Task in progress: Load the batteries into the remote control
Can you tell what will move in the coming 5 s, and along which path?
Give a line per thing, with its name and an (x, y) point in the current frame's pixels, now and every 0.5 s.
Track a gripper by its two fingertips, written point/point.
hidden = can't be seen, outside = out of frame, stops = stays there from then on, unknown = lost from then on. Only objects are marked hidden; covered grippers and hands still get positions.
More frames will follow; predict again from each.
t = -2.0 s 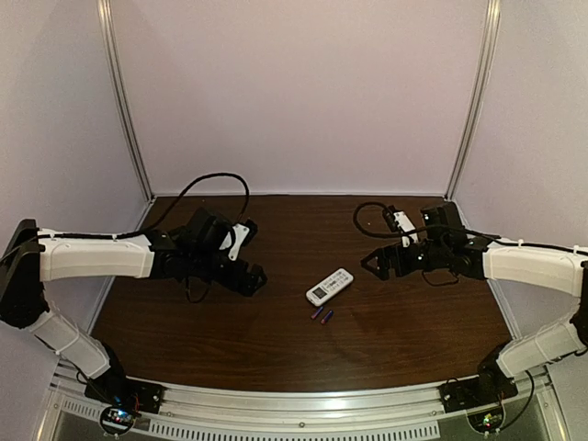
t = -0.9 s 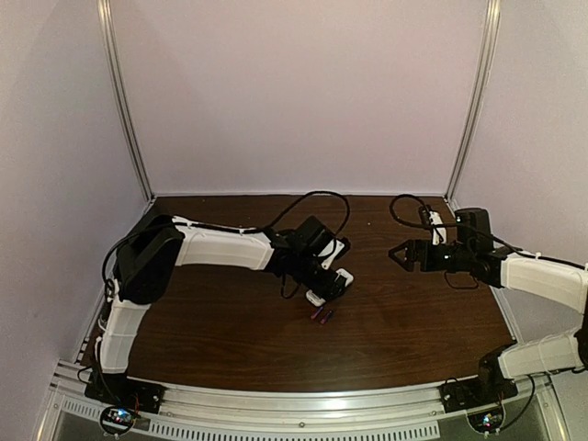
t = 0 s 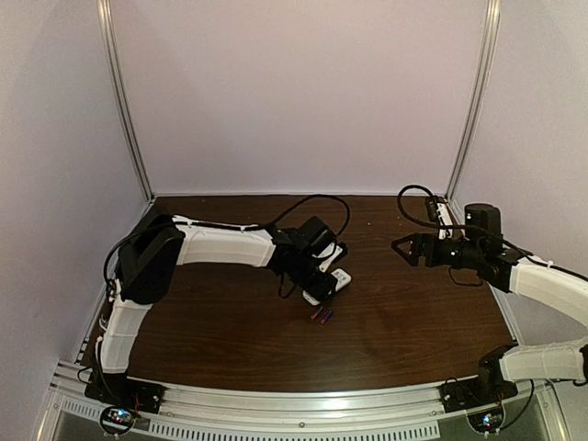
white remote control: (327, 287) (301, 261) (277, 302) (277, 310) (277, 316) (279, 318) (280, 320) (281, 319) (291, 286) (310, 231) (328, 180)
robot's left gripper: (320, 285)/(333, 295) (295, 263)/(306, 270) (272, 301)/(280, 306) (273, 312)/(279, 315) (277, 319)/(282, 322) (280, 322)/(285, 324) (281, 324)/(287, 327) (283, 324)/(289, 327) (256, 244)/(264, 246) (188, 203)/(209, 210) (239, 216)/(265, 230)
robot's right gripper: (392, 245)/(414, 243) (375, 251)/(396, 228) (324, 310)/(336, 262) (311, 321)/(312, 283) (304, 322)/(302, 295) (304, 325)/(301, 306) (302, 325)/(299, 309) (301, 323)/(300, 313) (304, 307)/(305, 295) (316, 194)/(324, 190) (320, 189)/(326, 193)

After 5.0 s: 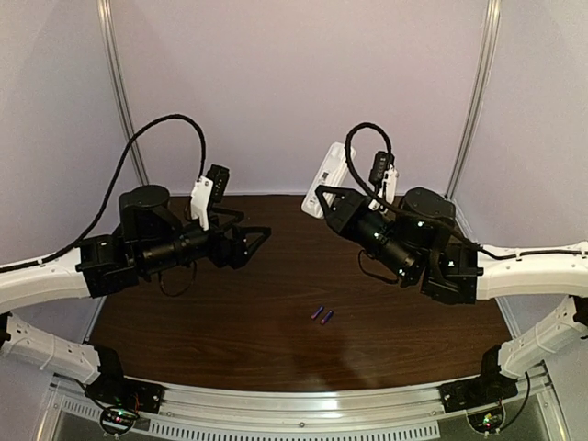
white remote control: (328, 180) (321, 184) (315, 186) (314, 188) (313, 191) (310, 199) (297, 215) (292, 234) (292, 241) (289, 249) (290, 255)
white battery cover: (319, 188) (313, 191) (307, 193) (306, 195) (305, 198) (302, 206) (288, 222) (282, 240) (280, 246) (276, 253) (276, 258)
robot's left gripper: (242, 215)/(269, 230) (278, 208)/(304, 225) (289, 205)/(313, 222) (295, 210)/(315, 225) (293, 210)/(313, 225) (292, 214)/(311, 228) (276, 232)/(292, 249) (268, 246)/(280, 267) (265, 245)/(274, 270) (262, 251)/(268, 278) (261, 255)/(266, 282)
robot's right gripper: (320, 189)/(326, 193) (313, 193)/(318, 198) (307, 195)/(311, 199) (304, 199)/(309, 203) (304, 200)/(308, 204) (300, 202)/(311, 210) (324, 189)/(341, 202) (307, 222)/(323, 227) (306, 234)/(316, 238) (299, 244)/(306, 249) (302, 248)/(306, 251)

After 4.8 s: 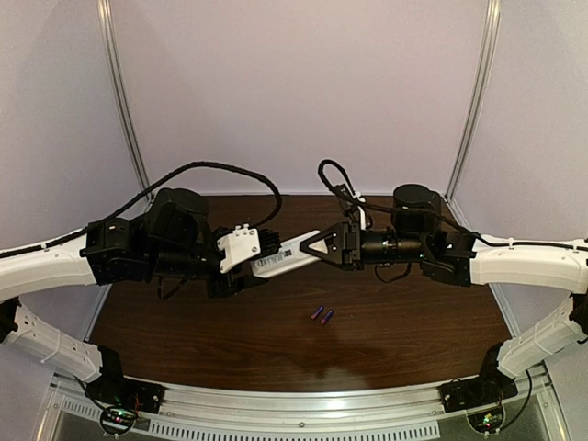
white remote control: (289, 255) (291, 255) (313, 241) (329, 237) (326, 248) (322, 252) stops
white battery cover: (276, 258) (277, 258) (300, 241) (316, 235) (313, 244) (310, 249) stops
robot's left gripper: (261, 254)/(266, 281) (260, 255)/(265, 282) (218, 217)/(244, 252) (260, 237)/(282, 242) (287, 241)/(310, 239) (295, 250)/(317, 250) (293, 249)/(317, 249) (296, 250)/(319, 251) (295, 249)/(318, 250) (296, 253)/(319, 253) (302, 255)/(320, 256)
robot's right gripper: (302, 245)/(308, 250) (301, 250)/(303, 252) (333, 229)/(335, 231) (344, 237)/(347, 239) (337, 246)/(339, 249) (334, 250)/(336, 253) (333, 252)/(336, 255) stops

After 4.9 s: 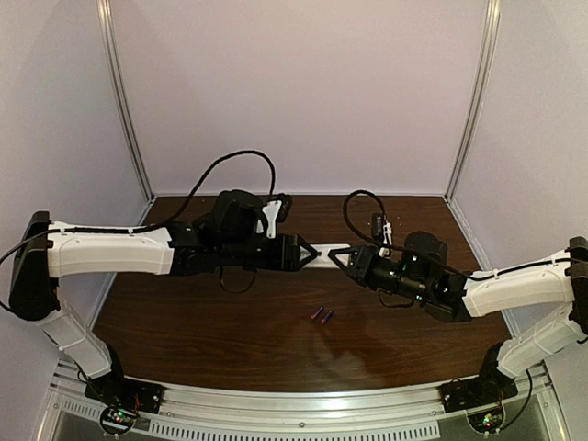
robot's left gripper: (299, 255)/(317, 255) (305, 243)/(323, 244) (278, 245)/(298, 245) (276, 246)/(293, 246) (274, 247)/(292, 247) (275, 250)/(293, 252) (281, 250)/(298, 252) (286, 250)/(301, 252) (281, 241)/(295, 242) (287, 247)/(300, 247) (294, 249)/(307, 249)

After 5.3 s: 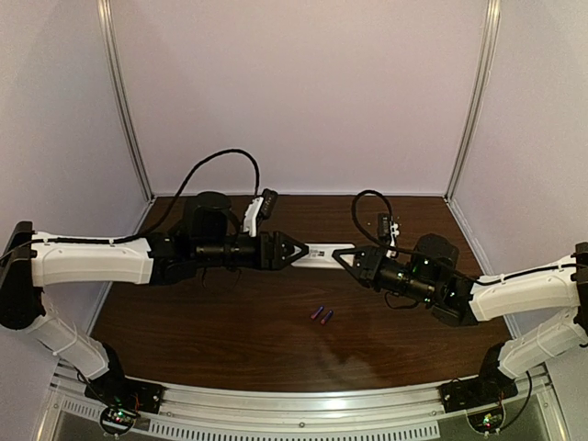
white remote control: (322, 255) (322, 253) (321, 254) (321, 254) (320, 258) (318, 263) (338, 253) (365, 250) (375, 257) (378, 265) (378, 270)
white battery cover: (310, 253) (309, 250) (308, 251) (308, 251) (298, 275) (278, 320) (274, 326) stops
robot's left gripper: (294, 250)/(308, 250) (292, 252)/(307, 252) (294, 249)/(310, 249) (296, 250)/(311, 250) (296, 245)/(309, 245) (267, 254)/(283, 251) (259, 271)/(277, 278) (288, 291)/(299, 300) (295, 294)/(305, 303) (297, 295)/(306, 304) (303, 301)/(311, 309)
robot's right gripper: (335, 253)/(337, 256) (334, 251)/(336, 254) (331, 252)/(334, 255) (332, 252)/(334, 255) (334, 254)/(337, 256) (326, 261)/(329, 263) (344, 247)/(347, 249) (376, 254)/(379, 255) (391, 255)/(393, 254) (391, 266)/(393, 264) (387, 272)/(390, 272)

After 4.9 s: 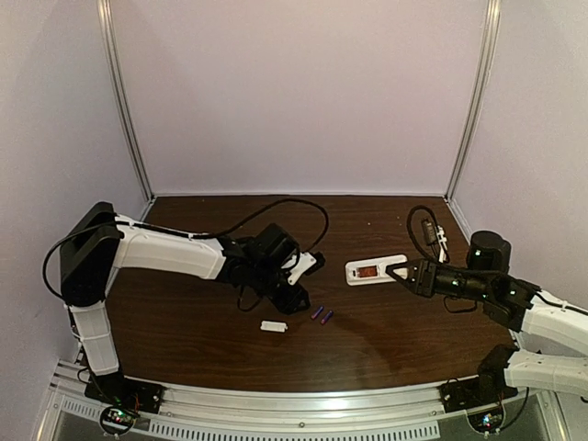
white remote control: (377, 270) (383, 269) (388, 269) (392, 267) (397, 264) (397, 264) (400, 264) (405, 263) (411, 263) (415, 263) (416, 266)
robot's left gripper: (300, 299)/(308, 308) (309, 306)/(317, 314) (313, 303)/(320, 311) (324, 304)/(331, 313) (325, 309)/(331, 317) (326, 313)/(332, 319) (331, 321)/(333, 323) (332, 325)/(334, 329) (332, 326)/(334, 329) (329, 325)/(332, 330) (322, 323)/(323, 326)
robot's right gripper: (388, 269)/(390, 268) (393, 266)/(396, 267) (397, 266)/(400, 268) (404, 263)/(407, 265) (407, 260)/(410, 262) (408, 261)/(410, 263) (410, 261)/(413, 262) (414, 257)/(417, 258) (416, 259)/(419, 260) (425, 262)/(429, 262) (424, 262)/(428, 263)

